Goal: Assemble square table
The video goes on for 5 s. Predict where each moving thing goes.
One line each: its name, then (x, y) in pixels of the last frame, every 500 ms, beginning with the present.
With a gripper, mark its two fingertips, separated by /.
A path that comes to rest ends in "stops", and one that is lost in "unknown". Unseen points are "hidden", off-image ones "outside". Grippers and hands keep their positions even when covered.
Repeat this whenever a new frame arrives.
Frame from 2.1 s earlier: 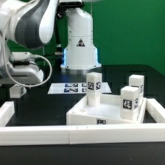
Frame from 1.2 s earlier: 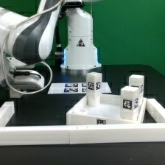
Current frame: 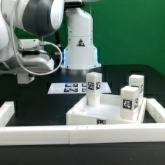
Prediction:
white table leg: (26, 77) (27, 73) (25, 69) (24, 69) (23, 71) (28, 71) (27, 71) (27, 71) (41, 72) (43, 77) (53, 80)
gripper: (20, 75)/(29, 75) (21, 73)/(30, 73) (20, 67)/(30, 67) (18, 66)/(29, 66) (18, 68)/(29, 68) (23, 68)/(34, 68) (22, 68)/(34, 68) (21, 69)/(34, 69) (36, 69)/(50, 70) (31, 69)/(45, 70) (51, 75)/(65, 76)

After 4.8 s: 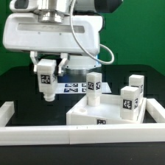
white table leg: (48, 79) (60, 81) (62, 84) (68, 87) (74, 89) (79, 91) (80, 92) (80, 91) (80, 92) (80, 94) (79, 96)
gripper: (40, 74)/(53, 75) (54, 76)/(67, 77) (57, 79)/(70, 80) (65, 80)/(78, 80) (75, 84)/(88, 85) (73, 86)/(86, 87) (73, 87)/(86, 88) (74, 86)/(87, 87) (76, 86)/(88, 86) (74, 89)/(86, 90) (75, 91)/(87, 93)

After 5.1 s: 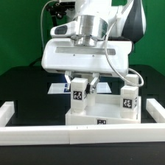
white table leg: (79, 96) (78, 97) (78, 97) (78, 97) (78, 97) (78, 97) (78, 97) (79, 97) (80, 97) (81, 97) (84, 97)
gripper: (73, 92)/(86, 93) (70, 92)/(86, 94) (65, 92)/(92, 95) (65, 92)/(92, 95) (64, 92)/(92, 94) (64, 85)/(92, 86) (62, 88)/(90, 89) (69, 89)/(83, 90) (70, 89)/(82, 90) (76, 89)/(85, 91) (81, 90)/(85, 93)

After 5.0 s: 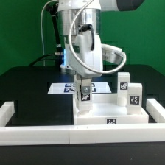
gripper: (81, 90)/(85, 93) (82, 89)/(85, 94) (78, 89)/(93, 94) (75, 91)/(100, 93) (71, 92)/(100, 92) (72, 91)/(97, 91) (78, 91)/(91, 92) (79, 91)/(90, 93) (84, 91)/(90, 94) (81, 90)/(93, 95) (77, 91)/(103, 94)

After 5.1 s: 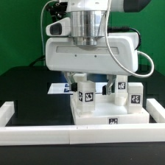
white table leg: (86, 98) (86, 98) (86, 98) (86, 99) (86, 99) (86, 99) (90, 99) stops
gripper: (75, 91)/(103, 94) (72, 92)/(102, 93) (75, 92)/(96, 92) (78, 93)/(92, 93) (79, 93)/(92, 94) (80, 93)/(90, 95) (87, 93)/(92, 96) (88, 93)/(92, 96) (82, 93)/(103, 97) (78, 94)/(107, 96) (76, 95)/(106, 95)

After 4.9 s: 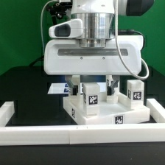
white table leg: (92, 100) (90, 100) (89, 100) (88, 100) (90, 101) (92, 101) stops
gripper: (77, 95)/(106, 95) (81, 95)/(101, 95) (84, 95)/(98, 95) (83, 95)/(94, 96) (89, 95)/(96, 98) (92, 95)/(97, 98) (84, 94)/(104, 99) (81, 95)/(109, 97) (78, 96)/(108, 96) (86, 96)/(100, 96) (86, 96)/(99, 97)

